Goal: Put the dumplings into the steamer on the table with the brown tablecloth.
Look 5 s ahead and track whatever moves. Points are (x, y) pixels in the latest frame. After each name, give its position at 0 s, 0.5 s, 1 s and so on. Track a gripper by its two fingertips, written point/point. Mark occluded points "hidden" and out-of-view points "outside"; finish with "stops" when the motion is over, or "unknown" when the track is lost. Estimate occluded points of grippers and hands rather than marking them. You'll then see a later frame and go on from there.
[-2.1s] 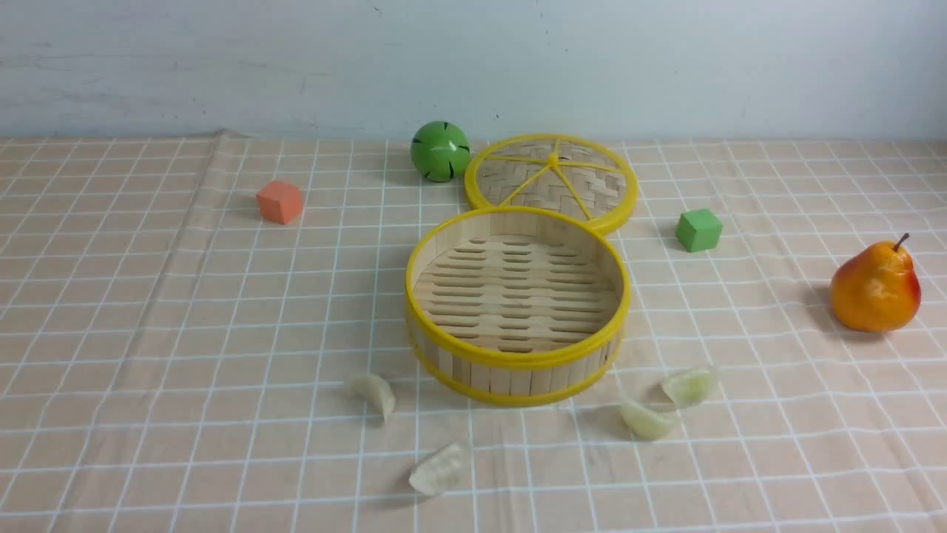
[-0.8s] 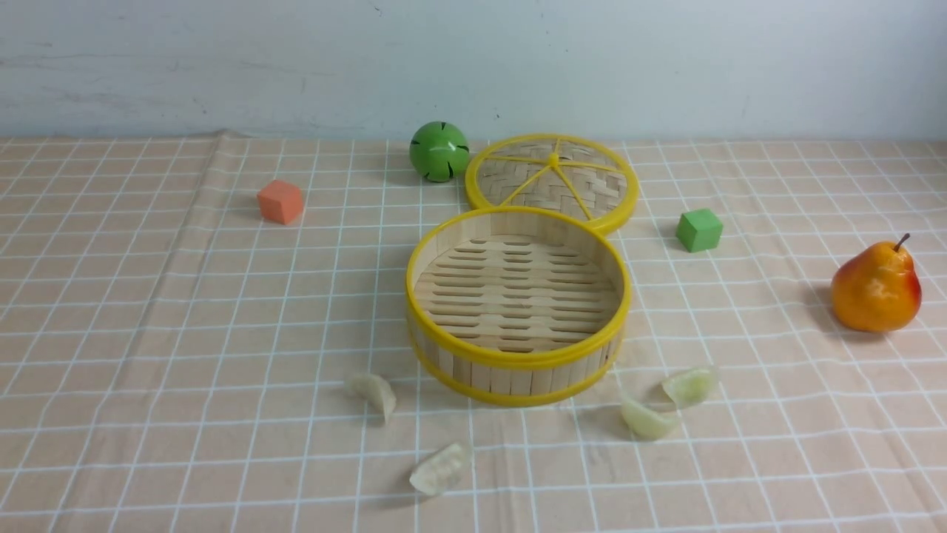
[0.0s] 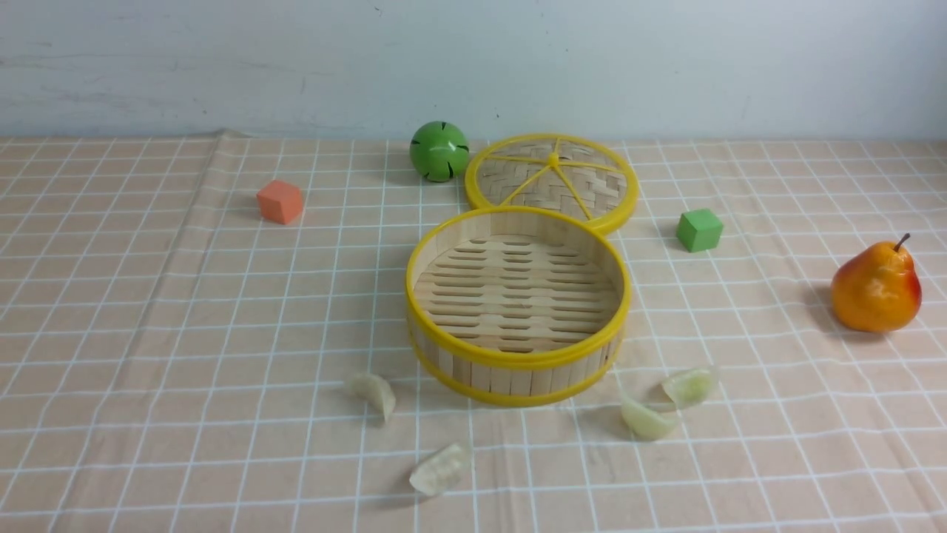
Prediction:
white crescent dumpling: (373, 394) (373, 394) (373, 394) (373, 394) (373, 394) (373, 394) hidden (330, 372) hidden hidden (542, 283)
robot's left gripper: outside outside/(48, 515) (24, 484)/(32, 467) (25, 482)/(25, 482) (234, 370)/(246, 371) (346, 400)/(414, 389) (363, 413)/(383, 410) (328, 334)/(345, 335) (485, 259)/(502, 263) (547, 288)/(561, 291) (518, 262)/(580, 273)
robot's right gripper: outside outside outside outside outside (897, 516)/(898, 515) (892, 507)/(893, 507) outside outside outside outside

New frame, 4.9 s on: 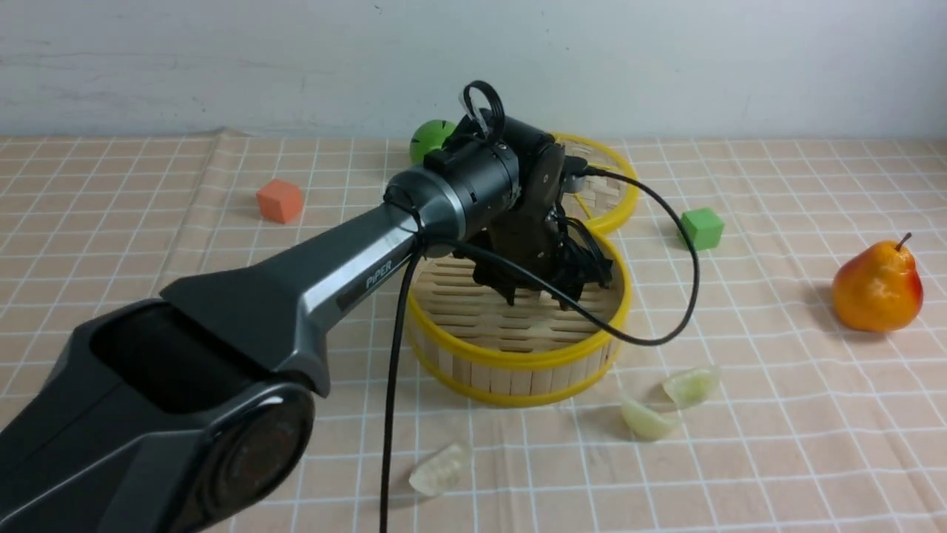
white dumpling: (440, 469) (440, 469) (440, 469) (440, 469) (432, 480) hidden (462, 360) (484, 253) (483, 290) (487, 277) (485, 277)
robot's left gripper: (524, 291)/(574, 302) (533, 183)/(607, 192) (474, 325)/(542, 374) (407, 416)/(464, 463) (425, 476)/(468, 515) (440, 480)/(465, 502) (460, 368)/(492, 385) (475, 239)/(505, 248) (477, 295)/(507, 305) (440, 185)/(498, 198) outside
robot's right gripper: outside outside outside outside outside outside outside outside outside outside (799, 413)/(808, 404)

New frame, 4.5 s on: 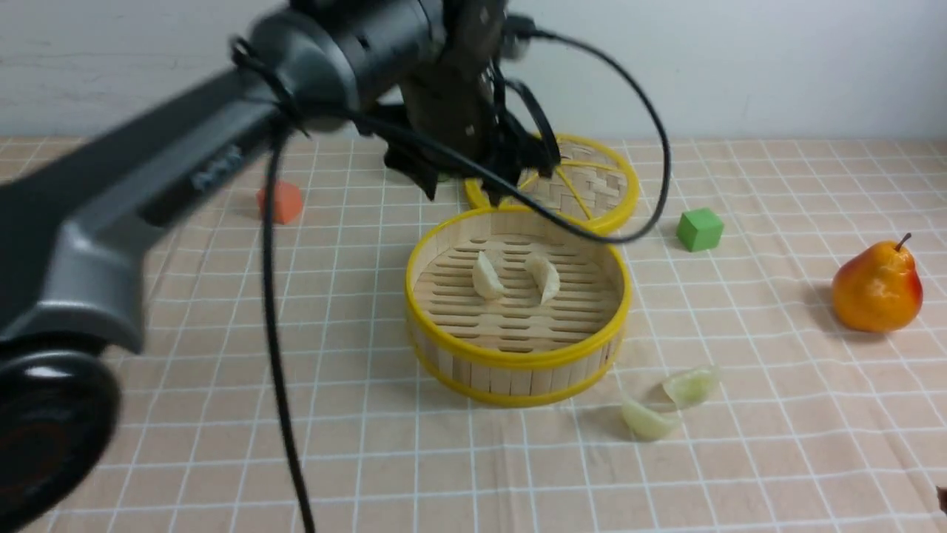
pale green dumpling: (647, 419) (647, 419) (647, 419) (647, 419) hidden (533, 287) (497, 319) (490, 326) stops
robot's left gripper: (440, 185)/(498, 198) outside (100, 323)/(100, 323) outside outside outside outside (60, 522)/(60, 522) (60, 522)/(60, 523) (60, 522)/(60, 522) (64, 516)/(65, 516)
robot's right gripper: outside (799, 413)/(808, 404) (696, 419)/(715, 396) (611, 426)/(647, 383) (613, 380)/(631, 360) (481, 302)/(503, 292) (472, 325)/(515, 298) (596, 245)/(646, 217) (692, 369)/(748, 359) (655, 362)/(712, 369) (664, 395)/(701, 395)

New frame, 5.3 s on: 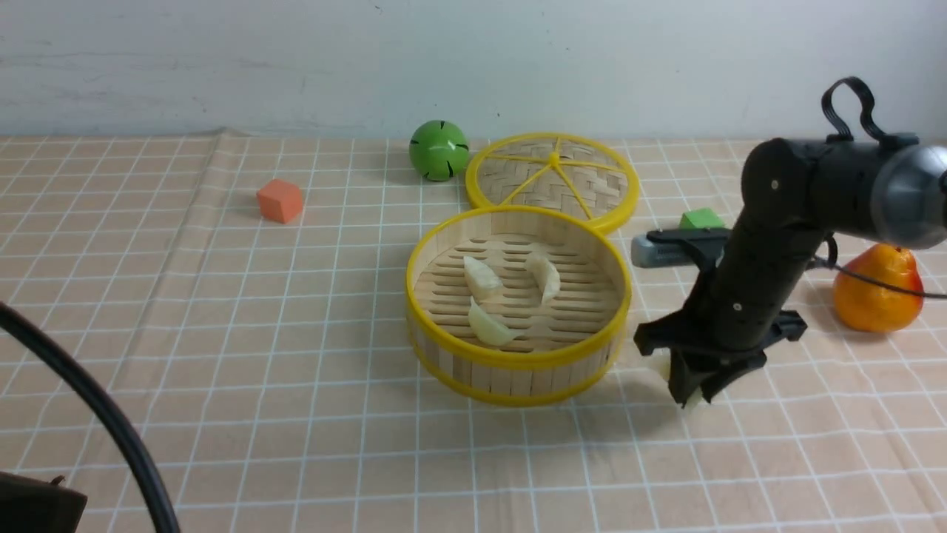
pale green dumpling: (687, 385) hidden hidden (552, 318) stops
robot's left gripper: (65, 516)/(65, 516) (65, 516)/(65, 516) (60, 516)/(61, 516) outside outside outside stops
robot's right gripper: (673, 395)/(695, 392) (557, 294)/(578, 288) (543, 321)/(582, 310) (628, 156)/(644, 150) (829, 192)/(829, 192) outside outside outside outside outside outside

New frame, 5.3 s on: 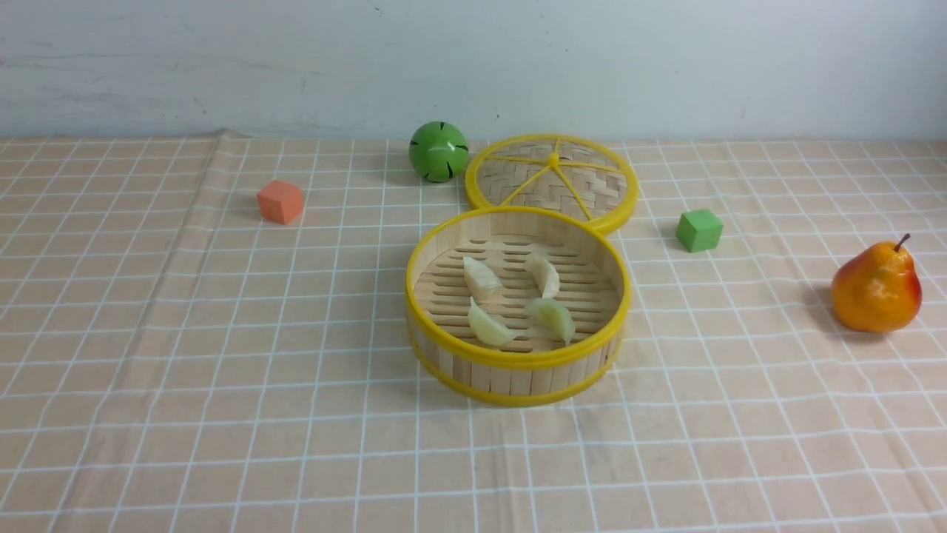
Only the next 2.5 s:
robot's left gripper: outside (32, 471)/(32, 471) outside outside stops

